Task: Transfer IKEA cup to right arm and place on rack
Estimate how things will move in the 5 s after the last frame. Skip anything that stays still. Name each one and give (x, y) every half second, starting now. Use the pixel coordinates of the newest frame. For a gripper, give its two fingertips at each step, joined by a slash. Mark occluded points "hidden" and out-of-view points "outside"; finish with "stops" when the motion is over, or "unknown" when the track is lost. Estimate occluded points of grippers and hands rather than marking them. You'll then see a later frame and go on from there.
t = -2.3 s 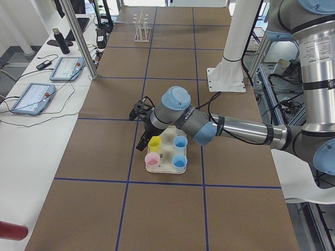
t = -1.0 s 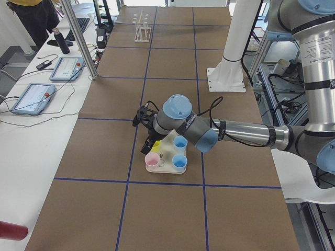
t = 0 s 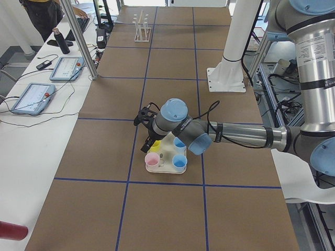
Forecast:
pink cup: (152, 161) (152, 161) (152, 161) (152, 161) (152, 161) (152, 161) (152, 161) (152, 161) (151, 160) (148, 157) (146, 138)
robot's left gripper: (144, 149)/(154, 135) (144, 164)/(153, 150) (141, 168)/(148, 154) (141, 169)/(148, 155) (140, 171)/(147, 157) (142, 174)/(148, 160) (144, 173)/(151, 159) (147, 172)/(153, 160) (150, 167)/(152, 164) (147, 164)/(148, 164) (138, 153)/(138, 153)

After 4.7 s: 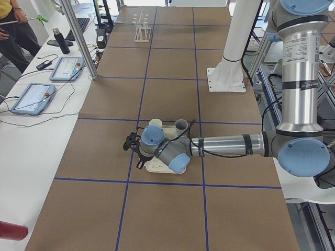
pink cup: (148, 156) (146, 129) (144, 103) (148, 75) (156, 46) (162, 34) (166, 32) (169, 30) stops
robot's left gripper: (143, 162)/(144, 162) (136, 145)/(136, 144) (142, 109)/(142, 109) (147, 74)/(147, 74) (157, 46)/(157, 46) (163, 41)/(163, 41) (167, 38)/(167, 38) (169, 37)/(169, 37) stops
robot's right gripper: (170, 4)/(169, 1) (170, 4)/(168, 1) (165, 8)/(165, 7) (159, 15)/(161, 16) (155, 21)/(159, 26) (159, 20)/(165, 30) (162, 20)/(167, 31) (164, 23)/(170, 34) stops

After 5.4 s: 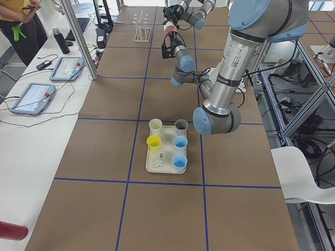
pink cup: (170, 29) (170, 29) (170, 29) (167, 29) (163, 29) (157, 28) (152, 28) (150, 22) (149, 16) stops
robot's left gripper: (170, 35)/(170, 35) (170, 40)/(170, 31) (170, 42)/(170, 29) (168, 43)/(168, 30) (163, 50)/(164, 36) (161, 56)/(163, 42) (156, 59)/(159, 45) (150, 63)/(154, 49) (147, 66)/(151, 52) stops
robot's right gripper: (164, 25)/(169, 35) (164, 26)/(169, 34) (164, 26)/(169, 34) (162, 27)/(166, 35) (158, 26)/(162, 33) (154, 27)/(157, 33) (148, 26)/(150, 28) (149, 21)/(150, 20) (148, 14)/(149, 10) (148, 13)/(148, 9) (148, 17)/(148, 13)

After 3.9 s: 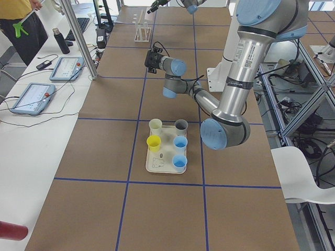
pink cup: (149, 16) (149, 17) (149, 18) (149, 18) (148, 19) (148, 19) (148, 20) (148, 20) (148, 20) (147, 22) (147, 25)
robot's right gripper: (148, 14)/(149, 11) (147, 13)/(148, 9) (148, 17)/(149, 12) (147, 19)/(148, 14) (147, 20)/(147, 15) (146, 21)/(147, 17) (146, 21)/(147, 16) (146, 20)/(147, 16) (146, 21)/(146, 17) (145, 23)/(146, 19) (145, 25)/(146, 21)

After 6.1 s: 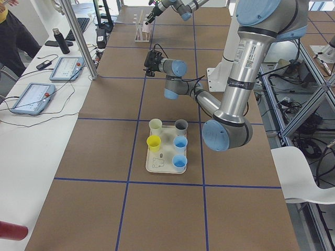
light blue cup: (180, 163) (180, 163) (180, 163) (180, 163) (180, 163) (180, 163) (180, 163) (179, 162) (176, 160) (174, 158) (159, 130)
robot's left gripper: (144, 70)/(149, 56) (138, 85)/(145, 74) (131, 120)/(142, 111) (145, 159)/(156, 147) (166, 179)/(175, 165) (173, 181)/(181, 166) (175, 177)/(183, 162) (177, 174)/(182, 164) (179, 168)/(179, 167) (172, 164)/(172, 163) (140, 148)/(140, 147)
robot's right gripper: (146, 25)/(148, 20) (150, 23)/(151, 18) (156, 26)/(156, 22) (163, 30)/(163, 26) stops

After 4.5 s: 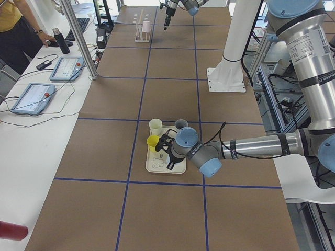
light blue cup: (174, 158) (159, 129) (143, 100) (130, 72) (141, 56) (153, 40) (159, 29) (161, 25) stops
robot's left gripper: (171, 163)/(171, 163) (139, 147)/(139, 146) (120, 111)/(120, 110) (134, 74)/(134, 74) (148, 49)/(148, 49) (156, 40)/(156, 40) (163, 35)/(163, 34) (163, 32)/(163, 31) stops
robot's right gripper: (165, 31)/(165, 28) (165, 31)/(165, 28) (163, 30)/(164, 29) (158, 28)/(161, 29) (156, 22)/(161, 28) (154, 15)/(160, 24) (154, 12)/(160, 22) (152, 12)/(160, 23) (153, 15)/(161, 26) (154, 16)/(162, 27) (155, 17)/(163, 28)

